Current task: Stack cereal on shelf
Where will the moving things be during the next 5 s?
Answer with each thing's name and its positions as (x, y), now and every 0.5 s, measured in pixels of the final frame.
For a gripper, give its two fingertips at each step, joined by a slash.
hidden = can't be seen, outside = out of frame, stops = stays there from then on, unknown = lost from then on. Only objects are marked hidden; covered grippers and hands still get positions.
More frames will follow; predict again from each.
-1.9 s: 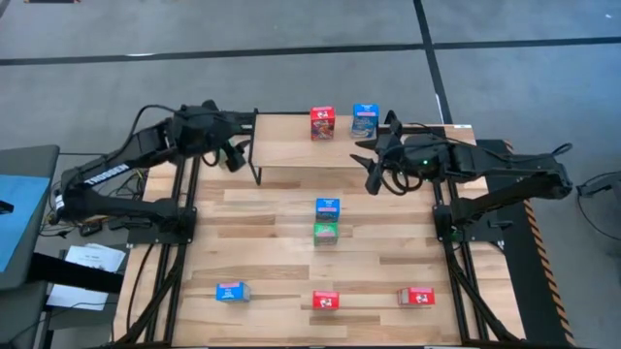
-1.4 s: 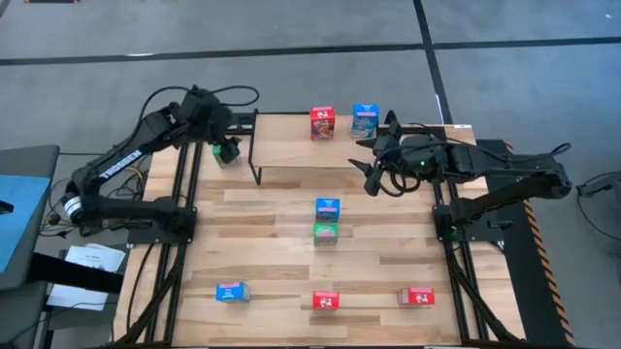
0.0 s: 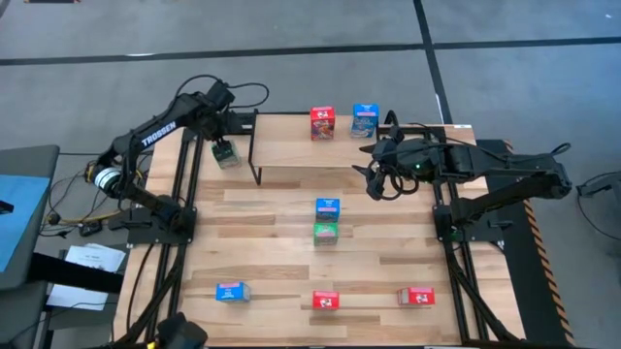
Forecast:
green cereal box: (226, 154) (226, 154) (226, 154) (226, 154) (226, 154) (226, 155) (224, 150) (227, 126) (239, 104) (253, 104) (264, 110)
robot's left gripper: (220, 135)/(226, 149) (220, 139)/(224, 153) (219, 139)/(223, 153) (220, 146)/(224, 159) (220, 146)/(223, 159) (219, 151)/(222, 159) (218, 145)/(221, 154) (216, 118)/(220, 128) (224, 94)/(229, 106) (240, 98)/(244, 111) (249, 102)/(252, 114)

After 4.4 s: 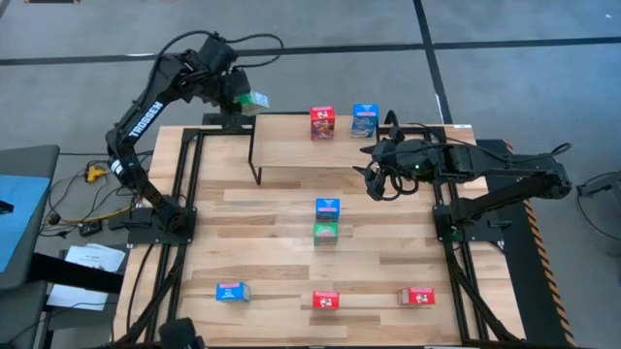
green cereal box: (251, 103) (262, 109) (272, 115) (277, 121) stops
robot's left gripper: (238, 97)/(241, 109) (248, 101)/(250, 113) (260, 107)/(262, 119) (263, 113)/(265, 124) (265, 117)/(268, 127) (267, 116)/(269, 127) stops

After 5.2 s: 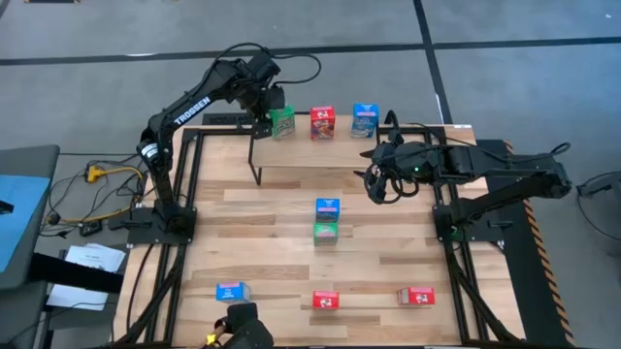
robot's left gripper: (270, 113)/(272, 127) (261, 110)/(265, 125) (264, 119)/(271, 133) (264, 113)/(272, 126) (261, 109)/(269, 122) (260, 111)/(267, 125) (249, 116)/(256, 130) (249, 119)/(257, 134) (260, 133)/(266, 151) (272, 150)/(275, 170) (277, 155)/(281, 175)

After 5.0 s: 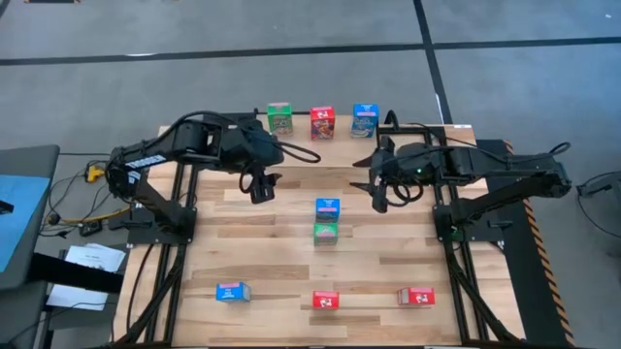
robot's left gripper: (277, 155)/(281, 175) (275, 162)/(279, 181) (250, 159)/(257, 178) (244, 171)/(253, 190) (247, 186)/(256, 202) (249, 190)/(258, 205) (258, 193)/(265, 210) stops
robot's right gripper: (349, 183)/(353, 163) (345, 180)/(349, 161) (344, 184)/(345, 163) (343, 186)/(343, 164) (343, 190)/(341, 168) (341, 185)/(340, 163) (331, 197)/(329, 176) (328, 205)/(326, 186) (326, 214)/(324, 196) (327, 221)/(325, 203) (328, 223)/(326, 205)

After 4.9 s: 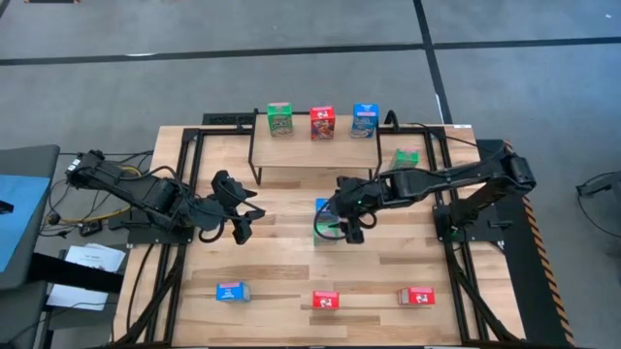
blue cereal box: (328, 211) (328, 212) (328, 212) (329, 213) (330, 213) (331, 212) (331, 211) (332, 211) (333, 208) (336, 203) (344, 185)
robot's right gripper: (328, 227)/(326, 209) (327, 212)/(327, 194) (327, 213)/(327, 196) (323, 215)/(323, 198) (325, 213)/(325, 196) (328, 212)/(328, 195) (332, 213)/(332, 196) (333, 214)/(333, 199) (334, 212)/(334, 200) (337, 206)/(336, 193) (345, 189)/(344, 176)

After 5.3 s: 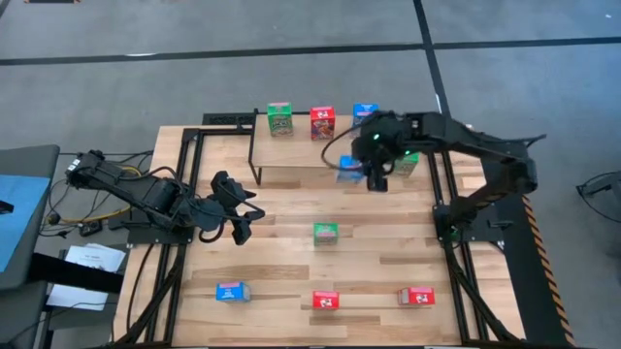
blue cereal box: (351, 170) (368, 143) stops
robot's left gripper: (258, 195)/(265, 211) (258, 195)/(265, 211) (258, 195)/(265, 212) (258, 195)/(265, 211) (258, 196)/(264, 213) (258, 210)/(263, 227) stops
robot's right gripper: (355, 170)/(355, 155) (371, 145)/(372, 131) (371, 143)/(372, 130) (368, 143)/(368, 129) stops

